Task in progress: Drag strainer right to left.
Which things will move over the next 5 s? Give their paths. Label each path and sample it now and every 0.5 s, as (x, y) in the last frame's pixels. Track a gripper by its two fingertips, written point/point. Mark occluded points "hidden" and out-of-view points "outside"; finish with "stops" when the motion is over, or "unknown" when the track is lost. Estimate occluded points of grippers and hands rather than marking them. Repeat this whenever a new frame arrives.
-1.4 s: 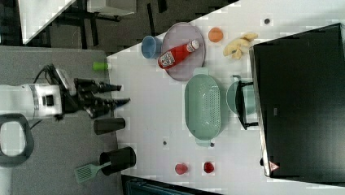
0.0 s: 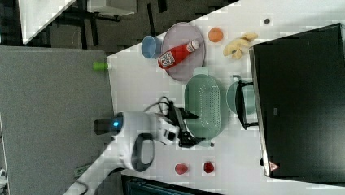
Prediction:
green oval strainer: (203, 107) (199, 111) (196, 114) (193, 117) (190, 118) (186, 120) (177, 123) (169, 123) (162, 123) (155, 122) (148, 122)
robot gripper: (199, 117)/(205, 139) (196, 113)/(203, 135) (193, 109)/(200, 132) (190, 105)/(197, 128) (189, 109)/(193, 130) (186, 112)/(188, 132) (173, 114)/(175, 134) (164, 113)/(165, 132) (159, 113)/(159, 131) (155, 113)/(155, 131) (150, 114)/(150, 131)

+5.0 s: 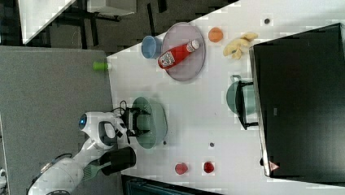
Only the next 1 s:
green oval strainer: (149, 122) (145, 120) (141, 119)
robot gripper: (151, 114)/(150, 130) (144, 117)/(145, 134) (139, 120)/(140, 137)

